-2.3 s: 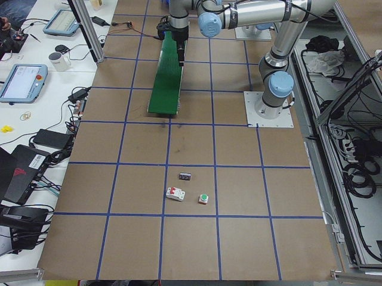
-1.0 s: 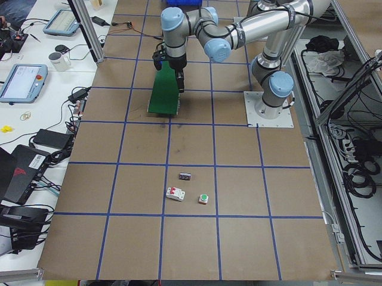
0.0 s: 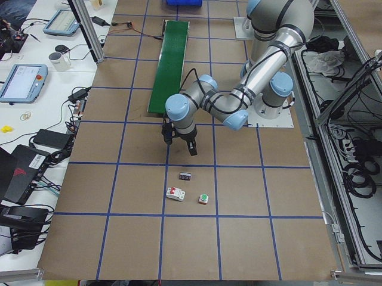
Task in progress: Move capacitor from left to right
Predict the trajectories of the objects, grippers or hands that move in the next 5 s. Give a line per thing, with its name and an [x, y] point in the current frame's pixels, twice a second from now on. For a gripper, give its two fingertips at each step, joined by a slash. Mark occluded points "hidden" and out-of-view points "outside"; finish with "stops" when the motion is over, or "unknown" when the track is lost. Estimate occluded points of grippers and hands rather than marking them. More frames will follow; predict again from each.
dark cylindrical capacitor: [185, 176] [185, 176] [185, 176] [185, 176] [182, 171] [174, 155] [163, 128] [162, 116] [161, 103] [163, 98] [164, 94]
robot's left gripper: [194, 159]/[191, 142] [192, 172]/[191, 155] [186, 181]/[187, 164] [185, 182]/[186, 166] [185, 177]/[187, 171] [177, 163]/[178, 158] [159, 123]/[161, 118] [156, 104]/[157, 99] [161, 105]/[161, 100] [164, 105]/[164, 100] [163, 97]/[164, 84]

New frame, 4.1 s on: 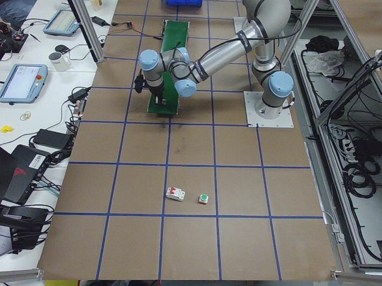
dark cylindrical capacitor: [161, 102] [163, 98] [164, 94] [166, 89] [167, 83] [168, 78] [169, 73] [169, 68] [170, 63] [171, 57] [172, 52]
robot's left gripper: [161, 105]/[162, 100] [164, 105]/[164, 99] [163, 95]/[164, 82] [171, 90]/[172, 77] [175, 86]/[176, 74] [177, 83]/[178, 71] [179, 83]/[180, 72] [181, 80]/[181, 69] stops
robot's right gripper: [190, 1]/outside [190, 1]/outside [189, 4]/outside [178, 17]/[179, 9] [170, 25]/[172, 18] [174, 30]/[175, 22] [178, 32]/[178, 25] [178, 34]/[178, 26] [178, 34]/[178, 26] [176, 34]/[176, 26] [175, 34]/[175, 26]

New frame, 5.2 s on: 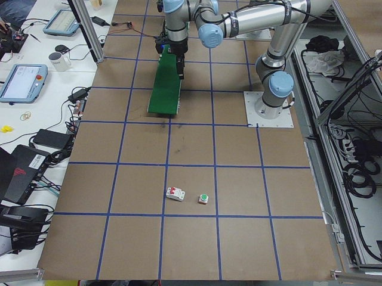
robot's right gripper: [175, 34]/[175, 27] [175, 37]/[176, 30] [174, 38]/[176, 32] [174, 40]/[175, 34] [175, 38]/[175, 35] [167, 17]/[167, 13] outside outside outside outside outside

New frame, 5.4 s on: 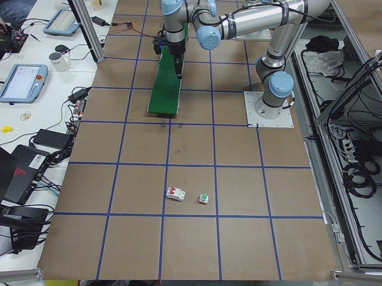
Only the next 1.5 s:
robot's left gripper: [180, 79]/[180, 67] [179, 75]/[179, 63] [181, 69]/[181, 57] [185, 65]/[185, 53]

